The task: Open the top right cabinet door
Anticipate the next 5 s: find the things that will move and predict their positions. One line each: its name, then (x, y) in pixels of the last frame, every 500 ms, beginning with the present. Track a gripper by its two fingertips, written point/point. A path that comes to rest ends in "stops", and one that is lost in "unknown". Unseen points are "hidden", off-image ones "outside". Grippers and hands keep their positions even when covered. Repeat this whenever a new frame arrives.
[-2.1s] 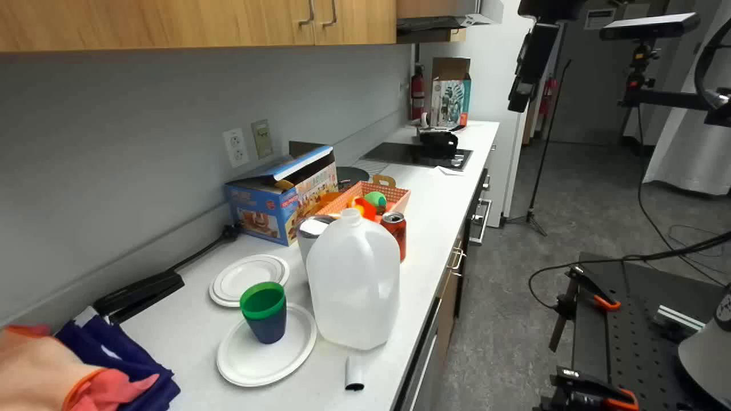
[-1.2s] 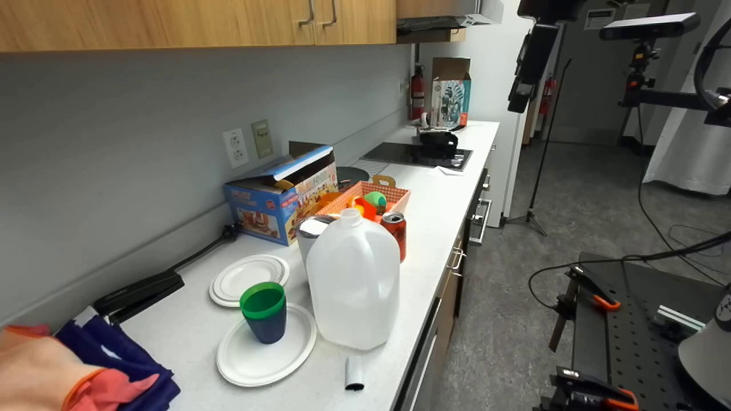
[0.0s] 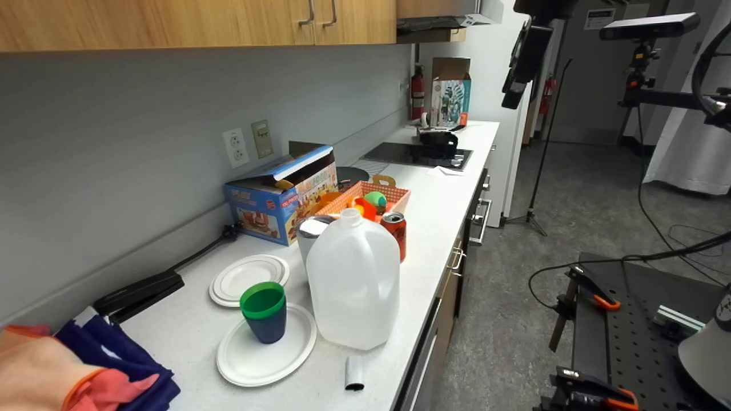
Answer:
black robot gripper: (509, 108)/(508, 94) (499, 103)/(500, 89) (489, 98)/(492, 85) (476, 96)/(481, 81) (464, 94)/(471, 78) (411, 98)/(417, 81) (358, 105)/(362, 88) (354, 89)/(356, 70) (354, 57)/(354, 37) (355, 36)/(354, 23) (357, 16)/(354, 8)

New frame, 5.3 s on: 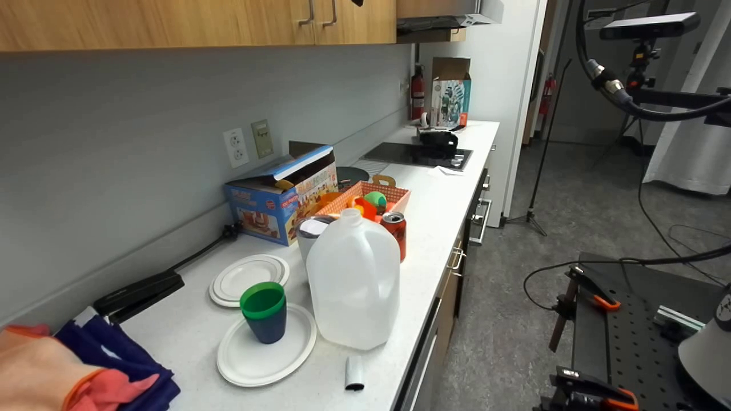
wooden cabinet door: (355, 22) (356, 22) (357, 22) (360, 22) (369, 22) (377, 22) (406, 21) (426, 21) stops

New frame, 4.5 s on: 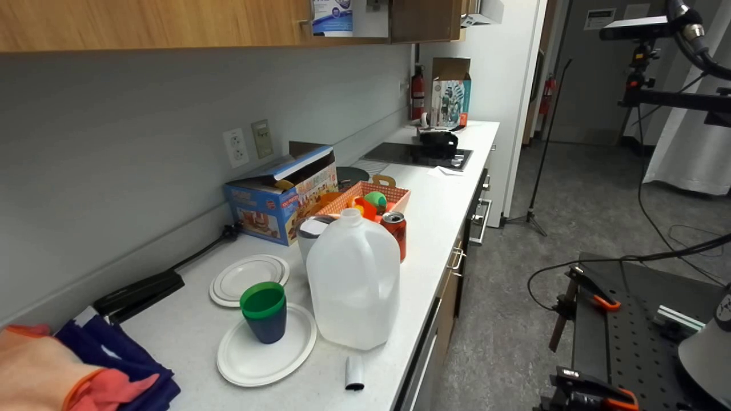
wooden cabinet door: (425, 21) (425, 21) (425, 21) (425, 21) (439, 20) (454, 19) (462, 19) (463, 19) (463, 19) (468, 19) (471, 19)

